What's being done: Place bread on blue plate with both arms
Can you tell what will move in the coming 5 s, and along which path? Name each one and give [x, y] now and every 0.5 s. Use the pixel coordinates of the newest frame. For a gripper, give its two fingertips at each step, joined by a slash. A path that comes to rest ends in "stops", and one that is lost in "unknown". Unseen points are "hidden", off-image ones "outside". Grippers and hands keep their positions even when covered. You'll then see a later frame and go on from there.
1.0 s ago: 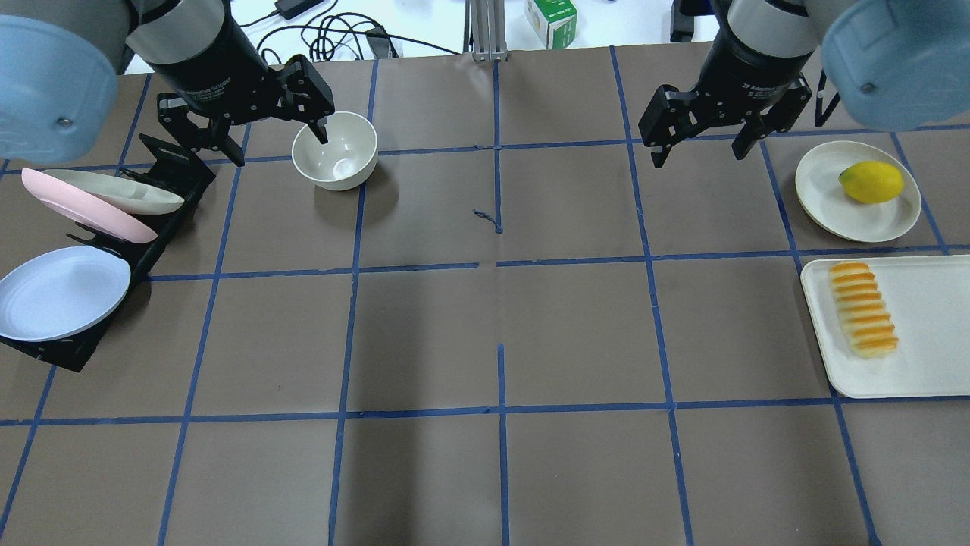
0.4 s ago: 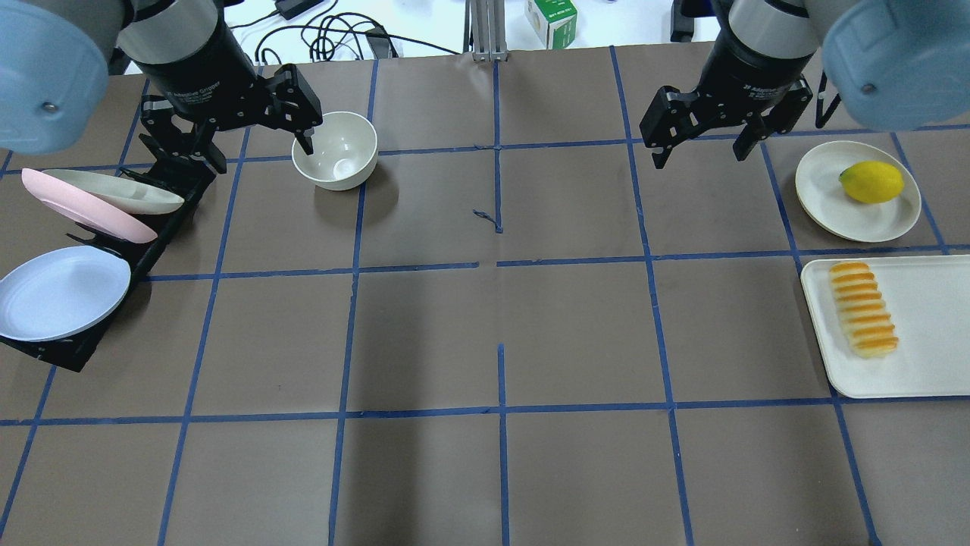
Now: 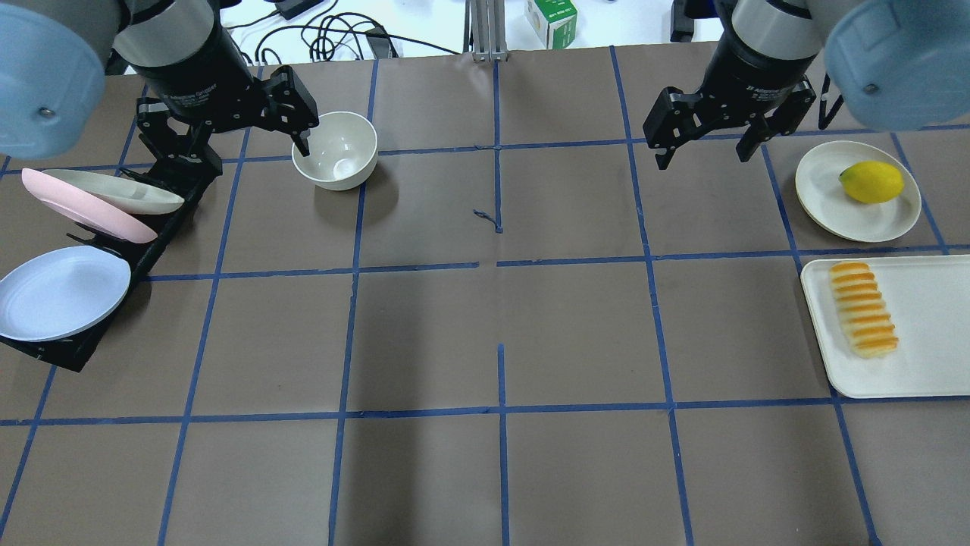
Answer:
ridged yellow bread: [862, 308] [862, 308] [862, 308] [862, 308] [863, 308] [866, 309] [866, 314] [873, 313] [884, 292] [877, 262] [865, 241]
blue plate: [61, 293] [61, 293] [61, 293] [61, 293] [61, 293] [61, 293] [63, 289] [65, 281] [65, 279] [54, 280] [37, 281]
robot's left gripper: [222, 169]/[302, 150] [162, 178]/[241, 153] [11, 212]/[89, 174] outside outside/[11, 257] outside/[21, 287] outside/[13, 303] outside outside outside outside
robot's right gripper: [663, 163]/[738, 157] [753, 198]/[827, 199] [821, 249]/[889, 254] [829, 286]/[891, 278] [837, 310]/[893, 301] [834, 312]/[888, 302] [842, 313]/[872, 308] [859, 313]/[868, 312] [869, 294]/[879, 293] [869, 252]/[878, 250] [860, 237]/[869, 236]

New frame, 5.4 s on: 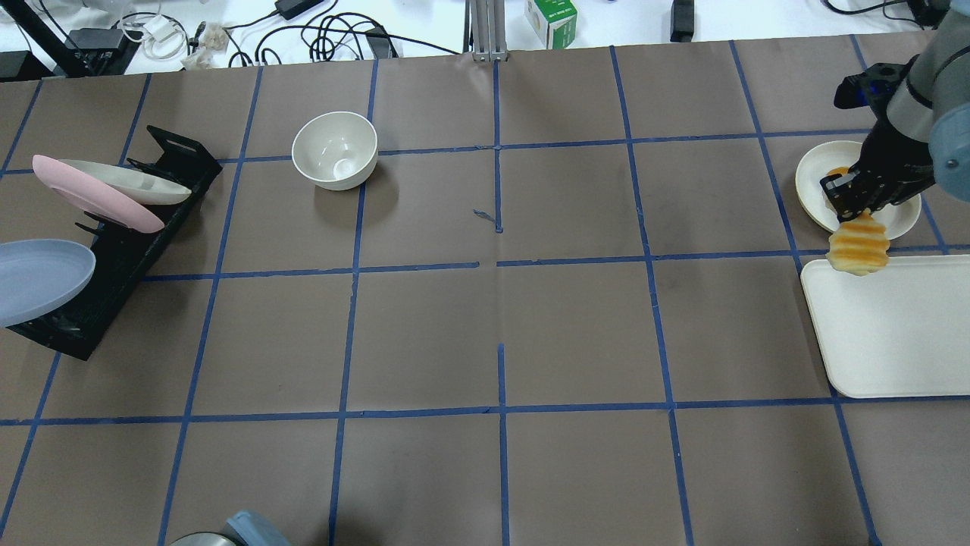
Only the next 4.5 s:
ridged yellow bread: [853, 223] [827, 222] [816, 216] [787, 227] [724, 239] [655, 260] [580, 275] [513, 264] [494, 251] [488, 245]
blue plate: [21, 282] [104, 233] [267, 179] [403, 179] [474, 216] [491, 244] stops
robot's left gripper: outside [9, 269]/[9, 269] [187, 200]/[187, 200] [336, 191]/[336, 191] [418, 218]/[418, 218] [433, 237]/[435, 237] [401, 228]/[444, 217] [335, 193]/[397, 179] [282, 178]/[356, 168] [270, 186]/[346, 178]
robot's right gripper: [843, 223]/[852, 222] [817, 220]/[826, 219] [805, 216]/[814, 215] [778, 221]/[787, 219] [722, 228]/[732, 227] [651, 249]/[660, 249] [574, 261]/[583, 261] [511, 248]/[518, 248] [490, 231]/[501, 232] [465, 221]/[513, 223]

